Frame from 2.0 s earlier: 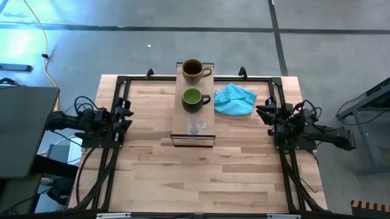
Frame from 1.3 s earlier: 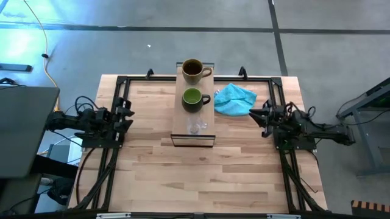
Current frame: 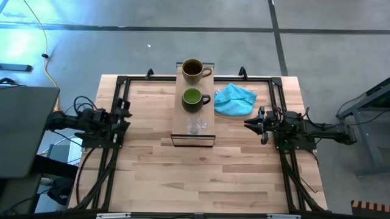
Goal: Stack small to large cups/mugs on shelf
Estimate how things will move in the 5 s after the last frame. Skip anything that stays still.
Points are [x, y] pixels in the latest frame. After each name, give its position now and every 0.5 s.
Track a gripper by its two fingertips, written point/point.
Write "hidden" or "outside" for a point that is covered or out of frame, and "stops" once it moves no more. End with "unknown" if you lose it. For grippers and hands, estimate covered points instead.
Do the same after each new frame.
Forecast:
robot's left gripper: [133, 116]/[131, 123] [126, 115]/[126, 123] [121, 107]/[122, 114] [137, 116]/[136, 123] [150, 116]/[150, 122] [154, 120]/[154, 126] stops

